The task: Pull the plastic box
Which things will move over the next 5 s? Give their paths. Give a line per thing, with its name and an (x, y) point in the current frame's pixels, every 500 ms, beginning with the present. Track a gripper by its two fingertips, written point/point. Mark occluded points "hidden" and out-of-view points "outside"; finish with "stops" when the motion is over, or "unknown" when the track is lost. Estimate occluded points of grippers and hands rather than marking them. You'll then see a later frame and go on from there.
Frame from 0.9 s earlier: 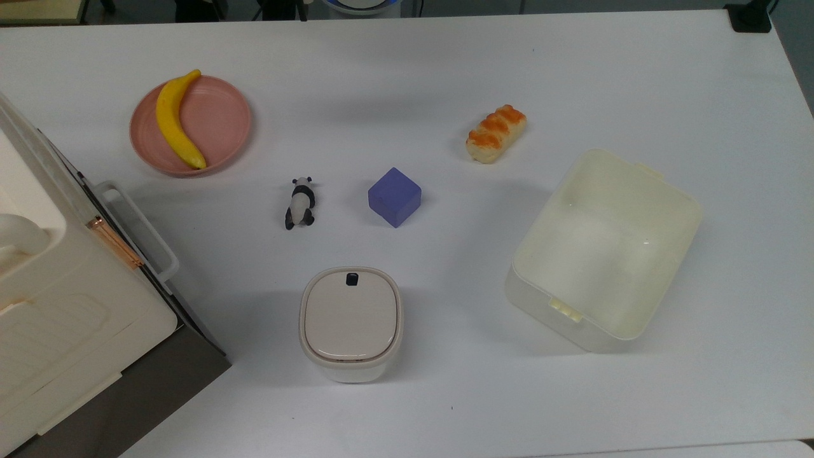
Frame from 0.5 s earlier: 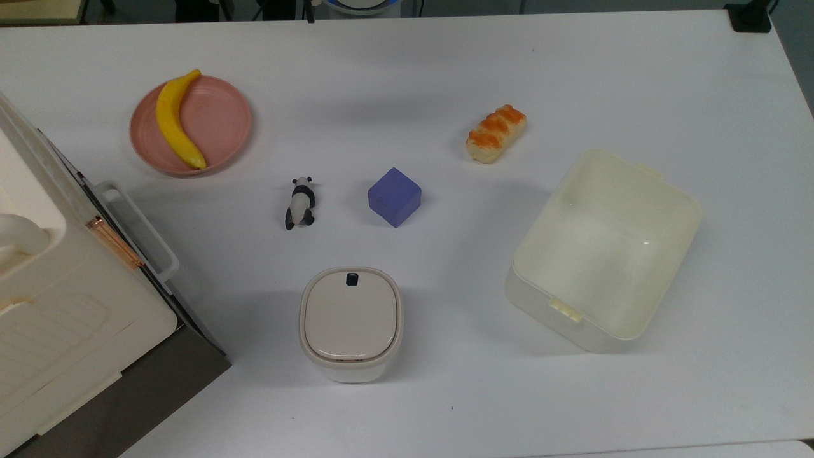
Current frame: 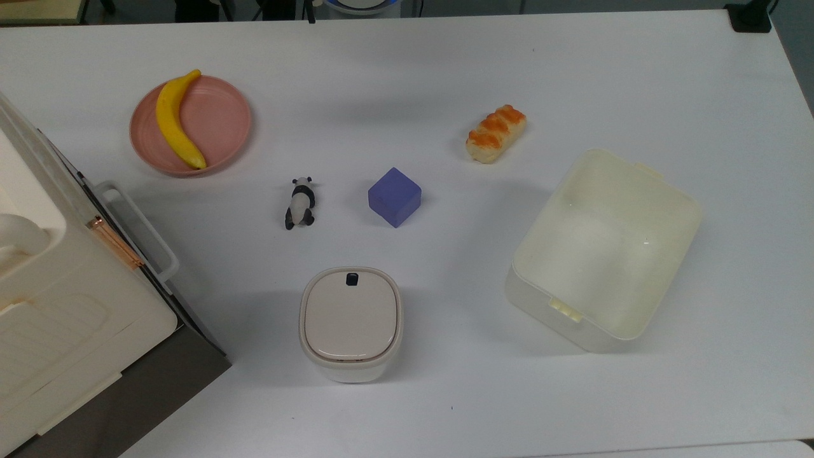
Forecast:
translucent plastic box: (603, 251) (603, 251) (603, 251) (603, 251) (603, 251) (603, 251) (603, 251) (600, 249) (575, 234) (562, 227) (560, 226)
gripper: (237, 19)/(310, 21) (237, 19)/(310, 21) (241, 24)/(314, 23) (295, 56)/(364, 42) (387, 132)/(446, 100) (487, 189)/(528, 147) (546, 215)/(577, 172) (552, 232)/(578, 189) (517, 215)/(542, 170) (504, 200)/(531, 154) (474, 136)/(523, 98)

